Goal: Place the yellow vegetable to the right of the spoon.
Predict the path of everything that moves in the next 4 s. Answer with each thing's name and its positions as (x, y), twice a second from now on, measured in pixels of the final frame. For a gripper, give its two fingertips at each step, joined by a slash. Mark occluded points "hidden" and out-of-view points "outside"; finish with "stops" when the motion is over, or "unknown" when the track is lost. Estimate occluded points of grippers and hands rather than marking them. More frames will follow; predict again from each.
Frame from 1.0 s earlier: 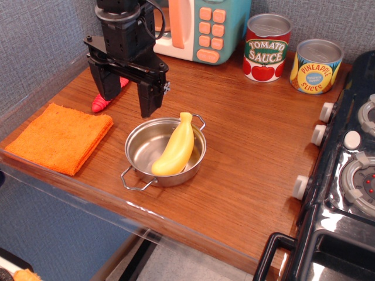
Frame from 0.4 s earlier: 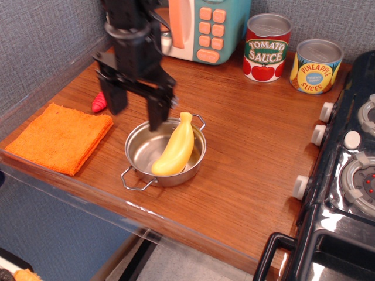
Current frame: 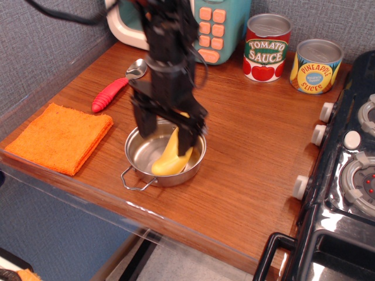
yellow toy banana: (178, 149) (177, 148) (168, 137) (164, 77) (172, 85) (169, 89) (166, 93) stops
black robot gripper: (147, 135)/(185, 153) (159, 153)/(191, 168) (155, 139)/(185, 153) (151, 80)/(183, 91) (161, 90)/(187, 101) (156, 94)/(182, 104) (150, 98)/(177, 108) (137, 85)/(170, 95) (116, 60)/(153, 68)

